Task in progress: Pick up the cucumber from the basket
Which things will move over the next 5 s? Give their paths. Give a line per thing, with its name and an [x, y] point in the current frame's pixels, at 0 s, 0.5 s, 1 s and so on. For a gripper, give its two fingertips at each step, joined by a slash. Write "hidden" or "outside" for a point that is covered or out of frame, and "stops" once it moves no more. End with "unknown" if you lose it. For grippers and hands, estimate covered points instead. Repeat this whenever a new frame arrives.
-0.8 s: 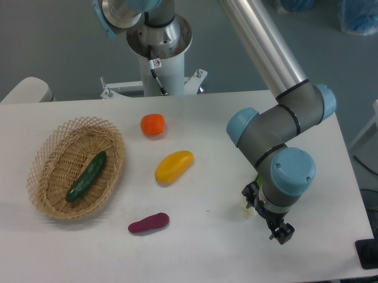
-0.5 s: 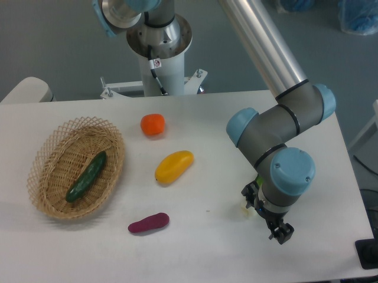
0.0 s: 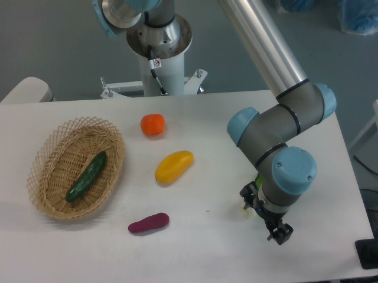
dark green cucumber: [86, 176] [86, 176] [86, 176] [86, 176] [86, 176] [86, 176] [87, 177] [107, 182] [136, 188] [171, 196] [203, 208]
gripper: [272, 237]/[250, 208] [248, 229]/[222, 203] [179, 195]/[154, 172] [125, 169]/[102, 147] [100, 182]/[74, 165] [98, 188]/[73, 172] [89, 186]/[84, 182] [83, 183]/[82, 182] [97, 186]/[96, 186] [169, 198]/[168, 197] [230, 220]/[229, 219]

